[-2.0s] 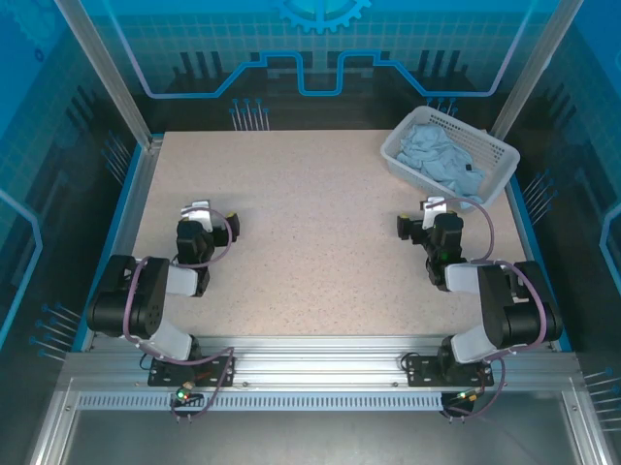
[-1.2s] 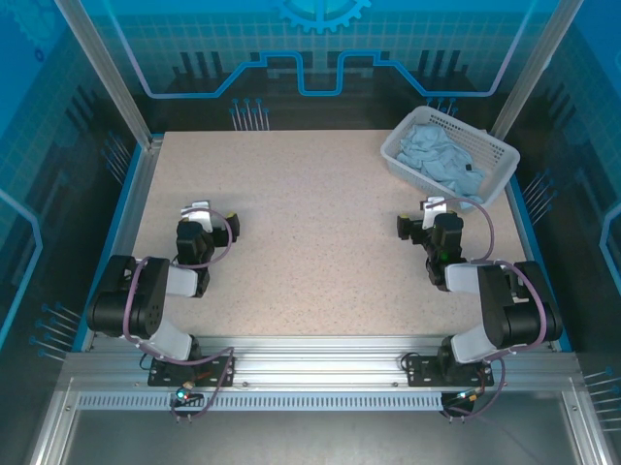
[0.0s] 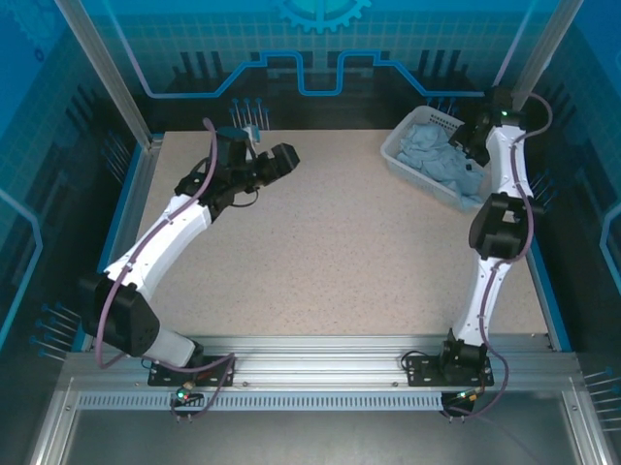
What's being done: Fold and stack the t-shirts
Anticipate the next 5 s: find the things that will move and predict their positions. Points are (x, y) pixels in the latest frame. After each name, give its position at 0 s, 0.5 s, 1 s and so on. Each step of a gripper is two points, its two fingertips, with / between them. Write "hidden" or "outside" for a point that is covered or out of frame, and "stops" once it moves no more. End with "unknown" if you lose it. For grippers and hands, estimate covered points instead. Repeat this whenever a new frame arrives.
light blue t-shirt: (440, 161) (440, 161) (439, 156) (430, 121) (315, 179) (266, 245) (266, 245) (266, 244) (305, 202) (301, 191) (289, 187)
robot's left gripper: (269, 172)/(293, 157) (284, 185)/(305, 171) (283, 186)/(303, 174) (277, 189)/(296, 177) (232, 188)/(256, 174) (222, 245)/(248, 233) (246, 288)/(273, 279) (263, 264)/(263, 263) (222, 180)/(223, 180) (157, 149)/(157, 149) (190, 115)/(190, 115)
robot's right gripper: (455, 145)/(472, 158) (440, 170)/(450, 179) (450, 154)/(450, 154) (438, 51)/(438, 52) (299, 125)/(300, 125) (286, 216)/(305, 213) (330, 231)/(347, 236) (325, 230)/(326, 230) (358, 140)/(358, 140) (420, 138)/(420, 138) (389, 135)/(390, 135)

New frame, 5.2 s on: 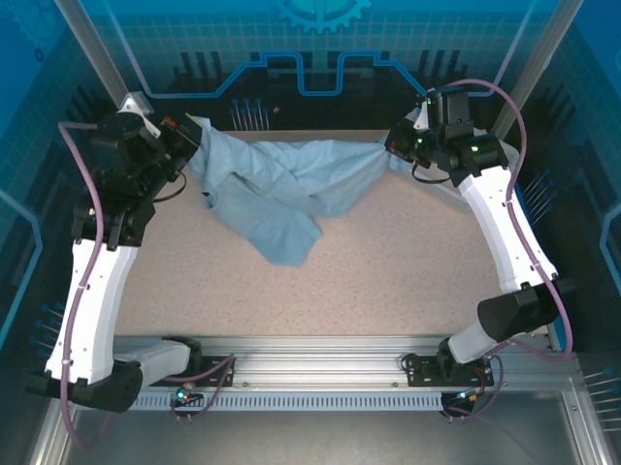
light blue t-shirt: (285, 185) (298, 214) (310, 243) (305, 238) (299, 232) (294, 232) (285, 230) (276, 217) (270, 179) (267, 182) (243, 117)
robot's left gripper: (194, 122)/(194, 122) (182, 192)/(182, 191) (207, 197)/(208, 197) (213, 203)/(213, 203) (215, 206)/(216, 206) (215, 206)/(215, 206) (215, 207)/(215, 206) (182, 147)/(182, 147) (85, 123)/(85, 123) (158, 107)/(158, 107) (94, 25)/(94, 25)
robot's right gripper: (389, 141)/(389, 141) (409, 169)/(409, 169) (365, 159)/(380, 166) (364, 263)/(381, 272) (353, 274)/(363, 282) (356, 273)/(373, 283) (359, 274)/(360, 274) (373, 159)/(373, 159) (434, 113)/(434, 113) (354, 89)/(354, 89) (404, 23)/(404, 23)

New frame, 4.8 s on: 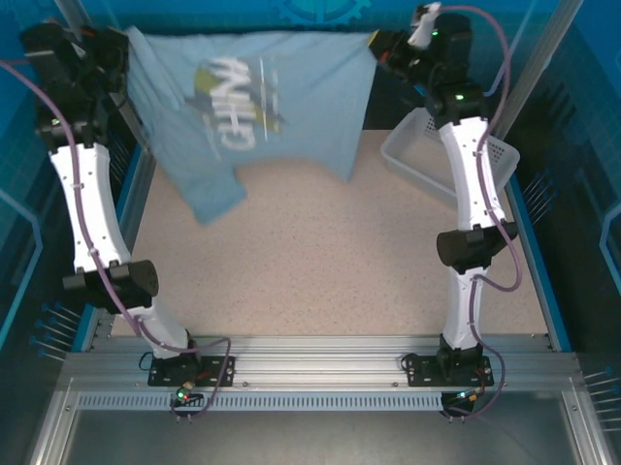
light blue t-shirt: (248, 108) (234, 131) (245, 214) (295, 221) (303, 223) (300, 222) (294, 220) (289, 217) (282, 218) (280, 222) (286, 224)
robot's left gripper: (123, 38)/(123, 37) (161, 177)/(161, 177) (216, 280)/(216, 279) (230, 283)/(230, 282) (219, 275)/(227, 258) (228, 241)/(231, 234) (216, 209)/(222, 198) (224, 234)/(231, 222) (207, 260)/(213, 248) (188, 272)/(194, 259) (164, 273)/(170, 260)
robot's right gripper: (368, 42)/(368, 42) (388, 112)/(388, 112) (376, 228)/(376, 228) (430, 244)/(430, 244) (432, 256)/(441, 260) (378, 234)/(386, 237) (345, 221)/(355, 224) (350, 191)/(361, 196) (346, 213)/(356, 217) (354, 216)/(363, 219) (362, 213)/(371, 215)

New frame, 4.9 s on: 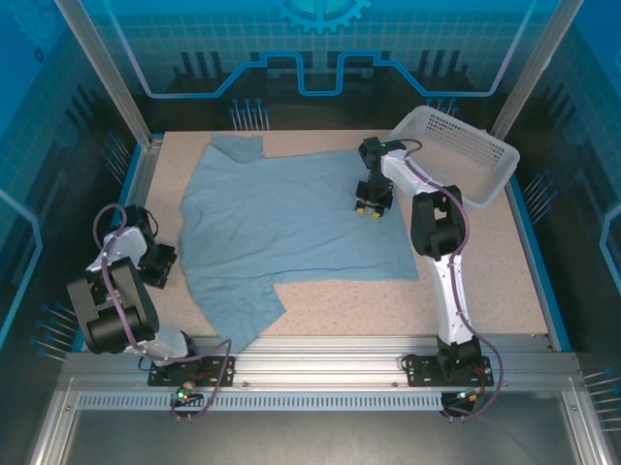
white plastic basket: (449, 157) (449, 157) (451, 156) (454, 155) (471, 158) stops
robot's left gripper: (164, 282)/(170, 269) (215, 246)/(221, 236) (219, 229)/(224, 219) (220, 219)/(229, 203) (209, 278)/(220, 264) (214, 329)/(226, 315) (211, 334)/(223, 320) (221, 325)/(223, 323) (211, 321)/(211, 320) (203, 321)/(203, 321) (205, 308)/(205, 308)
robot's right gripper: (362, 214)/(371, 216) (354, 207)/(364, 210) (346, 206)/(356, 209) (356, 173)/(367, 177) (377, 159)/(387, 165) (366, 216)/(378, 223) (381, 257)/(394, 264) (385, 264)/(397, 271) (401, 276)/(412, 283) (405, 280)/(405, 280) (409, 284)/(409, 284)

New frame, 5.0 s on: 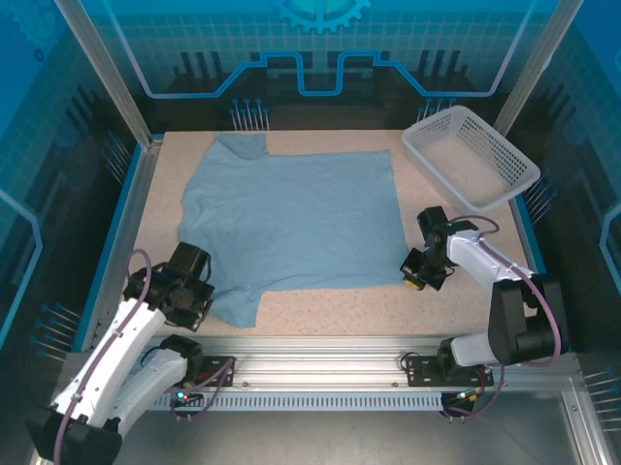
light blue t-shirt: (282, 224) (290, 211) (290, 201) (290, 199) (289, 197) (289, 195) (289, 194) (289, 194) (290, 194) (290, 195) (295, 202)
robot's left gripper: (205, 309)/(205, 309) (209, 225)/(210, 224) (208, 192)/(209, 192) (210, 185)/(210, 185) (211, 177)/(211, 177) (205, 176)/(205, 176) (201, 176)/(212, 167) (173, 255)/(180, 236) (187, 250)/(188, 237) (191, 250)/(191, 247) (187, 250)/(187, 250)
robot's right gripper: (409, 284)/(409, 284) (402, 250)/(402, 250) (398, 225)/(398, 225) (399, 221)/(399, 222) (400, 220)/(400, 221) (399, 212)/(399, 212) (391, 203)/(400, 210) (393, 225)/(408, 238) (392, 232)/(404, 244) (400, 242)/(404, 245) (410, 240)/(410, 240)

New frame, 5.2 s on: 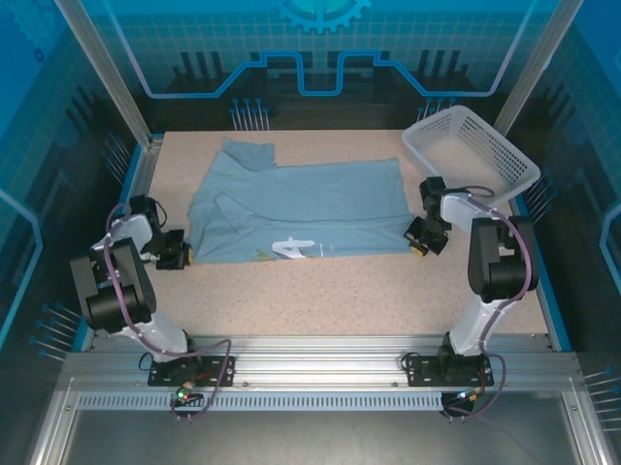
light blue t-shirt: (297, 206) (301, 214) (306, 222) (310, 230) stops
robot's left gripper: (190, 260)/(190, 260) (197, 283)/(197, 283) (185, 285)/(189, 273) (234, 261)/(243, 245) (252, 257)/(254, 255) (265, 219)/(266, 219) (278, 221)/(292, 217) (278, 245)/(283, 241) (304, 268)/(307, 266) (288, 264)/(294, 260) (227, 277)/(230, 273)
robot's right gripper: (417, 251)/(417, 251) (432, 272)/(432, 272) (428, 270)/(439, 276) (400, 243)/(415, 251) (387, 237)/(400, 245) (388, 235)/(400, 242) (387, 242)/(400, 250) (384, 254)/(389, 258) (375, 238)/(379, 241) (384, 227)/(387, 230) (398, 246)/(405, 250)

